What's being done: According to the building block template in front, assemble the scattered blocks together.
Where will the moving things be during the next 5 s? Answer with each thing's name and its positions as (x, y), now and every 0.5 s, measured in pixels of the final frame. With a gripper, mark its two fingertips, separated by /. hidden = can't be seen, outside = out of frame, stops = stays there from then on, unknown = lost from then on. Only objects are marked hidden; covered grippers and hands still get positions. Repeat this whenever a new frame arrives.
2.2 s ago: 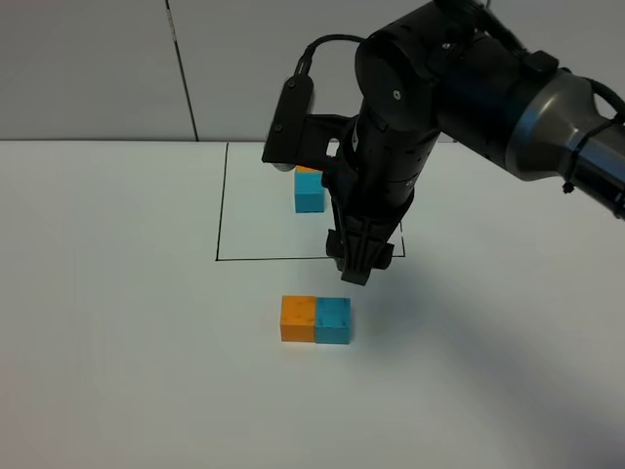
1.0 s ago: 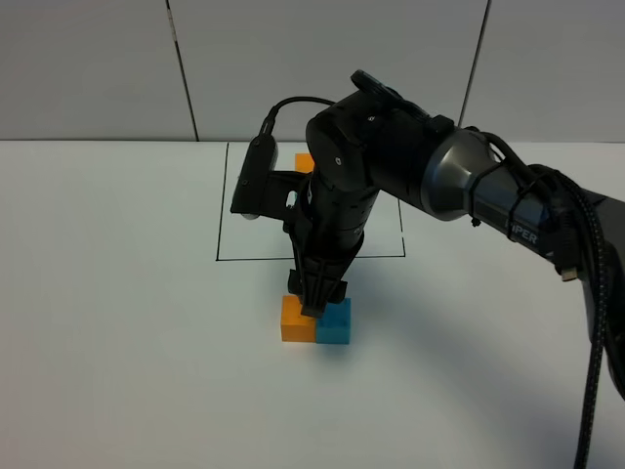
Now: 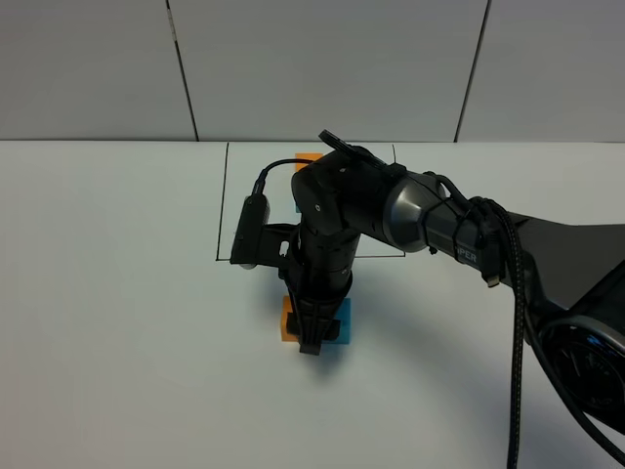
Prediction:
blue block: (333, 320) (333, 320) (333, 320) (333, 321) (331, 307) (324, 267) (326, 277) (328, 288) (326, 311) (319, 324) (319, 328)
black robot gripper: (311, 346)/(318, 295) (313, 344)/(319, 301) (315, 342)/(320, 306) (315, 339)/(322, 311) (309, 317)/(328, 295) (299, 266)/(340, 255) (303, 273)/(346, 268) (307, 282)/(351, 284) (304, 306)/(348, 307) (298, 321)/(341, 321) (295, 321)/(341, 318)

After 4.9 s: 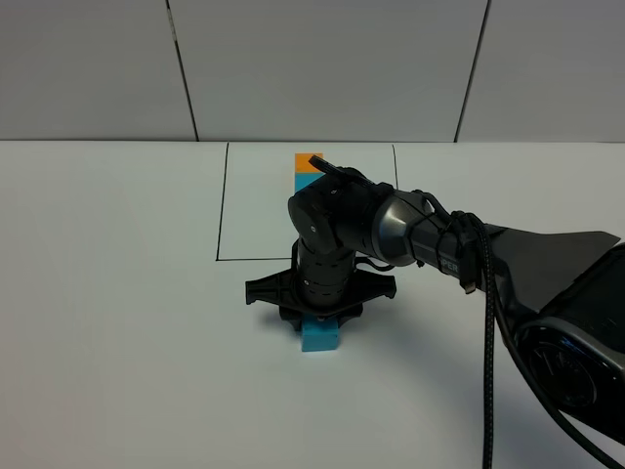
black robot gripper: (297, 326)/(341, 324) (288, 303)/(343, 299) (279, 280)/(345, 273) (335, 227)/(409, 220) (472, 136)/(552, 131) (567, 164)/(621, 161) (613, 231)/(623, 231) outside outside outside outside

